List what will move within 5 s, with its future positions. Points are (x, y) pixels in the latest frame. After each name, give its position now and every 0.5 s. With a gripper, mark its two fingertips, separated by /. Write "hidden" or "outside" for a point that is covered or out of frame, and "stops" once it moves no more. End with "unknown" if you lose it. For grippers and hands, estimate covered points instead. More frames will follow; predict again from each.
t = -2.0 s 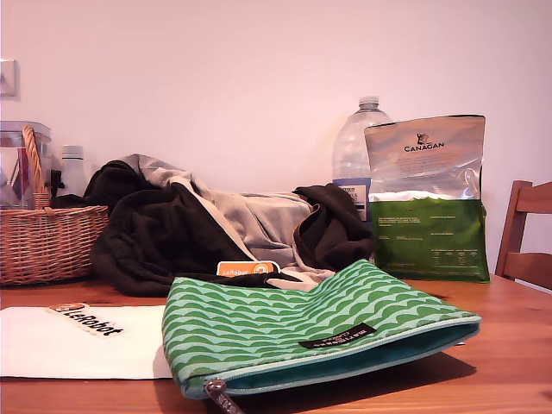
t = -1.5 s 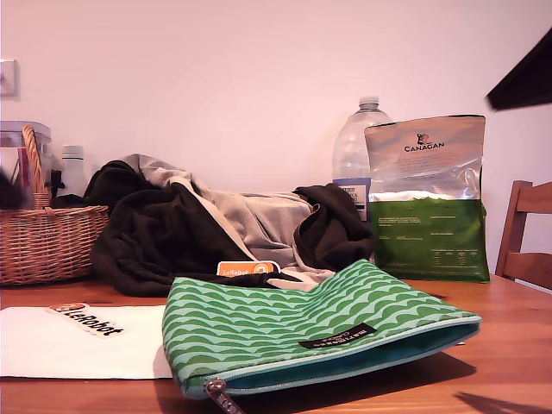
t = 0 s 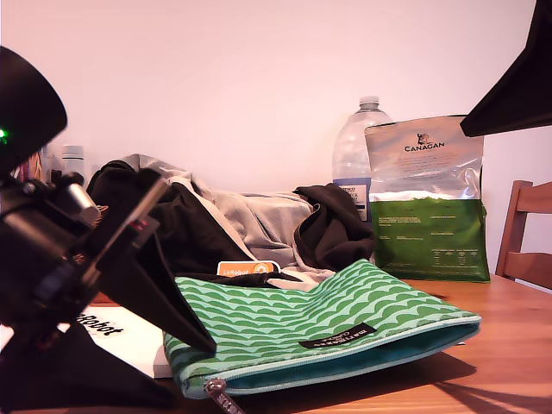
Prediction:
green patterned zipper pouch: (309, 331) (322, 321) (327, 305) (331, 280) (334, 270) (335, 269) (336, 269) (336, 269) (334, 276) (333, 283) (335, 291)
robot's left gripper: (172, 400)/(211, 352) (206, 365)/(220, 347) (244, 283)/(245, 281) (269, 228)/(270, 226) (274, 217)/(275, 215) (278, 216)/(278, 214) (278, 216)/(278, 213) (278, 216)/(279, 213) (276, 225)/(277, 223) (265, 257)/(266, 255) (262, 262)/(264, 261)
robot's right gripper: (466, 128)/(466, 128) (448, 119)/(448, 120) (421, 134)/(423, 136) (332, 147)/(350, 157) (267, 227)/(291, 232) (271, 221)/(298, 227) (282, 221)/(297, 225) (276, 242)/(292, 245) (278, 245)/(279, 246) (261, 262)/(262, 263) (246, 268)/(247, 269)

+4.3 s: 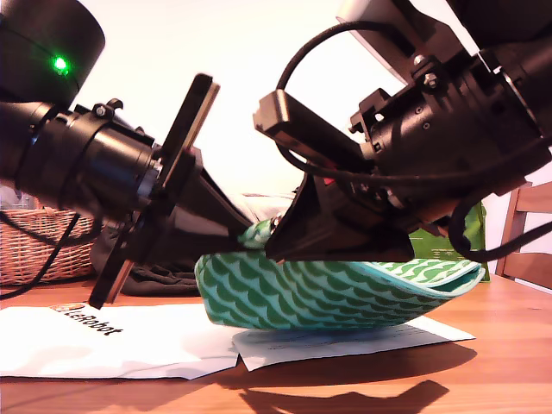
green patterned zipper pouch: (332, 280) (334, 288) (336, 296) (338, 302) (339, 303) (336, 306) (334, 304) (329, 298) (329, 294) (330, 292) (332, 289)
robot's left gripper: (269, 248)/(270, 246) (262, 260)/(264, 259) (262, 266)/(263, 265) (260, 269)/(261, 269) (258, 272)/(259, 272) (259, 276)/(260, 275) (257, 266)/(258, 265) (249, 259)/(250, 257) (254, 257)/(255, 256) (257, 252)/(258, 250) (260, 249)/(261, 247)
robot's right gripper: (265, 251)/(266, 252) (251, 267)/(252, 268) (244, 269)/(245, 270) (265, 270)/(267, 271) (266, 264)/(267, 266) (276, 284)/(277, 286) (278, 312)/(295, 320) (251, 224)/(271, 221) (263, 218)/(287, 218) (265, 310)/(281, 308) (244, 291)/(245, 291)

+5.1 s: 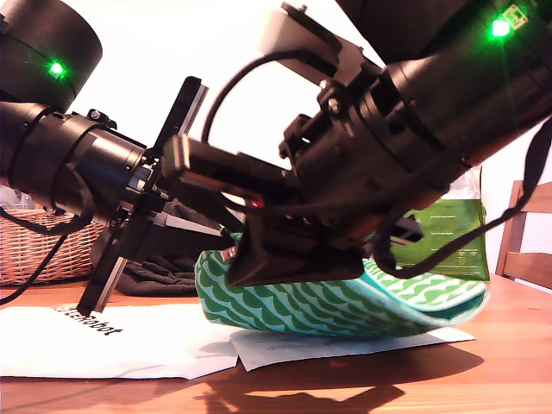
green patterned zipper pouch: (332, 289) (323, 286) (324, 291) (324, 295) (324, 298) (324, 298) (324, 299) (324, 300) (315, 301) (301, 302) (301, 302)
robot's left gripper: (261, 248)/(262, 247) (245, 254)/(246, 252) (238, 267)/(239, 265) (238, 266)/(239, 264) (239, 266)/(240, 264) (240, 264)/(241, 262) (240, 263)/(241, 261) (238, 266)/(239, 264) (216, 273)/(217, 271) (208, 276)/(209, 274) (211, 272)/(211, 271)
robot's right gripper: (230, 280)/(231, 280) (223, 250)/(224, 250) (223, 169)/(224, 170) (211, 209)/(230, 208) (226, 223)/(244, 221) (200, 232)/(219, 231) (204, 237)/(208, 237) (206, 239)/(207, 239) (215, 235)/(216, 235) (224, 172)/(224, 172) (223, 172)/(235, 173)

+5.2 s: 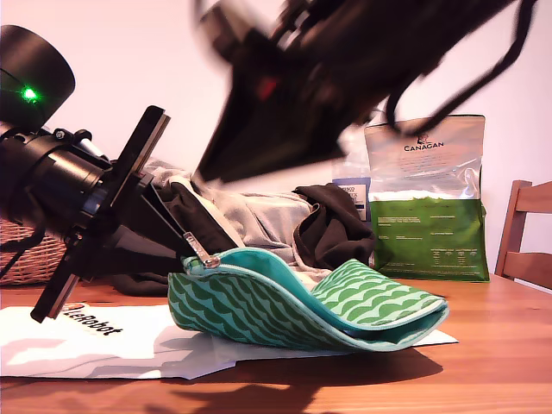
green patterned zipper pouch: (302, 303) (304, 302) (305, 302) (306, 305) (311, 310) (315, 311) (318, 310) (318, 309) (302, 305) (289, 302) (284, 302)
robot's left gripper: (212, 271)/(213, 269) (215, 268)/(216, 267) (216, 267)/(217, 266) (215, 270)/(216, 268) (217, 275)/(218, 273) (219, 275)/(220, 273) (221, 273)/(222, 271) (222, 271)/(223, 270) (187, 278)/(187, 276) (173, 280)/(174, 279) (172, 279)/(173, 277)
robot's right gripper: (193, 184)/(208, 185) (187, 235)/(208, 233) (166, 235)/(185, 232) (155, 246)/(157, 245) (140, 269)/(141, 268) (167, 296)/(167, 295) (246, 335)/(244, 334) (313, 360)/(311, 358) (422, 364)/(420, 363) (457, 383)/(430, 370) (324, 270)/(318, 255)

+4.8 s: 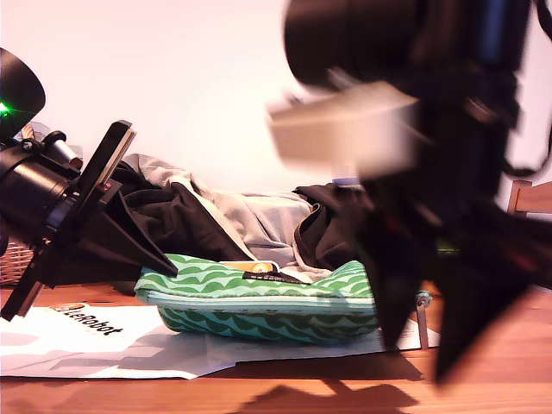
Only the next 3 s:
green patterned zipper pouch: (285, 299) (283, 307) (278, 316) (267, 314) (262, 314) stops
robot's left gripper: (172, 278)/(173, 277) (176, 288)/(188, 272) (136, 334)/(168, 309) (93, 293)/(115, 287) (196, 223)/(196, 223) (142, 215)/(143, 215) (55, 136)/(56, 136)
robot's right gripper: (436, 399)/(391, 365) (262, 177)/(262, 177) (273, 174)/(273, 174) (262, 140)/(262, 140) (331, 230)/(332, 230) (440, 204)/(440, 204) (495, 165)/(495, 166)

